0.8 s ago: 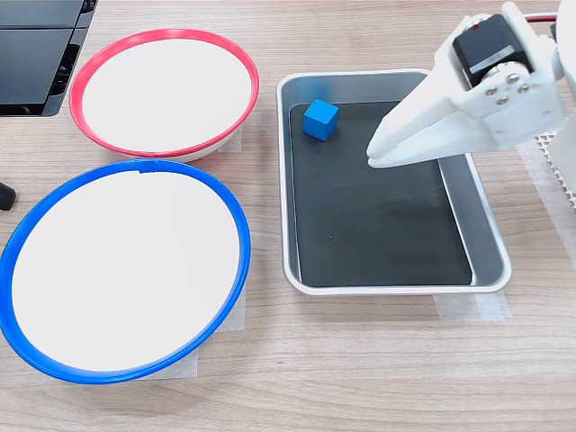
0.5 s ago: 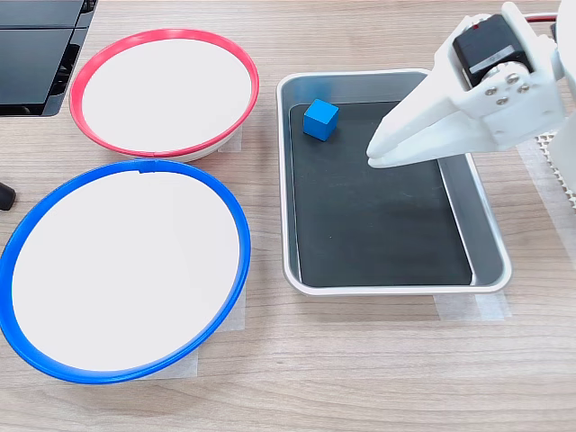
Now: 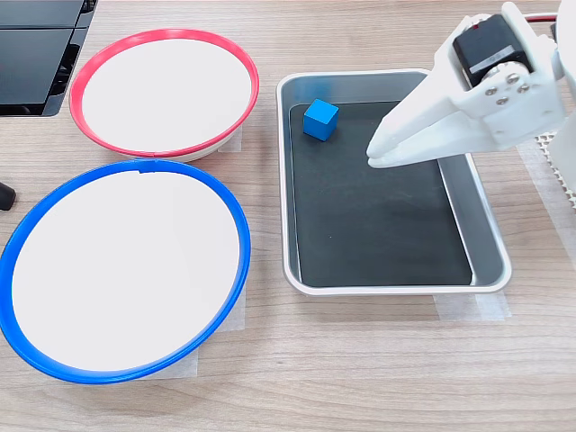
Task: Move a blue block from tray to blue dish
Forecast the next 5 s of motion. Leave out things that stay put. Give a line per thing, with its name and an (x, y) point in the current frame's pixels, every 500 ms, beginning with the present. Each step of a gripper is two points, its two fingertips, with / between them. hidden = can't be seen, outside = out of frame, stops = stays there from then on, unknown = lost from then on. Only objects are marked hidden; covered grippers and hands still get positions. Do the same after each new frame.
blue block: (320, 120) (320, 120) (320, 120) (320, 120) (320, 120) (285, 109) (142, 258) (150, 282) stops
white robot gripper: (368, 154)/(369, 163) (391, 96)/(394, 107) (336, 88)/(368, 112) (293, 94)/(344, 122) (302, 121)/(332, 134) (256, 111)/(293, 130) (117, 267)/(155, 262) (138, 249)/(176, 253) (226, 198)/(249, 205) (315, 147)/(321, 156) (359, 130)/(359, 140)

